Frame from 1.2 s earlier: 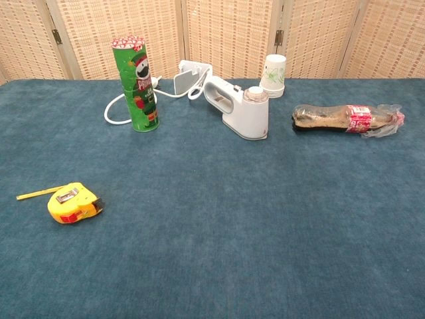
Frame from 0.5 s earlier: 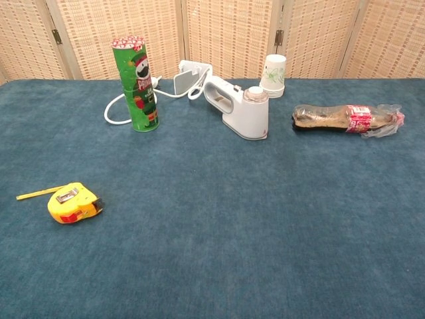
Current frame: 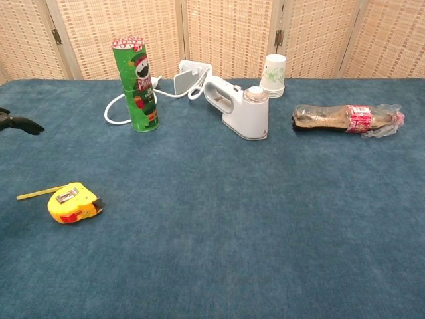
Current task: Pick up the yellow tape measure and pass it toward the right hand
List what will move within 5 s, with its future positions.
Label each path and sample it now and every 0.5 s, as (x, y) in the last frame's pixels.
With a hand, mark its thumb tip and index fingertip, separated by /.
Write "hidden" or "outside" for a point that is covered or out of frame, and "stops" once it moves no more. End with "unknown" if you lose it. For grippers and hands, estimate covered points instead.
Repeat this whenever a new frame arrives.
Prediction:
yellow tape measure: (74, 203) (74, 203) (74, 203) (71, 204) (68, 207) (75, 197) (89, 171) (117, 129) (149, 102) (169, 101) (179, 102)
left robot hand: (0, 185)/(44, 130) (30, 211)/(83, 164) (42, 221)/(94, 181) (43, 222)/(92, 185) (43, 222)/(88, 187) (57, 213)/(93, 180) (72, 189)/(103, 152) (100, 150)/(129, 106) (133, 127)/(161, 76) (154, 127)/(180, 74) (164, 129)/(190, 75)
right robot hand: outside outside outside outside outside outside outside (367, 93)/(334, 49) (268, 84)/(250, 56) (228, 88)/(217, 65) (213, 93)/(207, 71)

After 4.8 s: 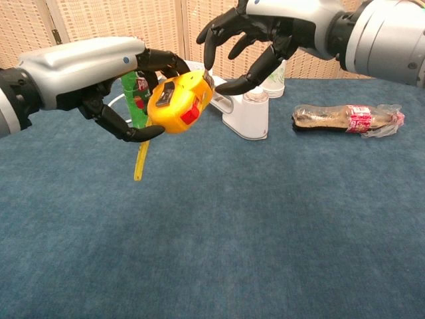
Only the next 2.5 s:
yellow tape measure: (179, 102) (179, 102) (171, 106) (169, 111) (163, 121) (148, 129)
left robot hand: (164, 129)/(191, 74) (164, 129)/(190, 75) (157, 131)/(182, 80) (155, 135)/(179, 86) (148, 145)/(172, 98) (132, 152)/(156, 108)
right robot hand: (215, 90)/(208, 68) (211, 99)/(205, 74) (212, 99)/(221, 82) (211, 95)/(231, 79) (214, 94)/(235, 79) (232, 91)/(252, 75)

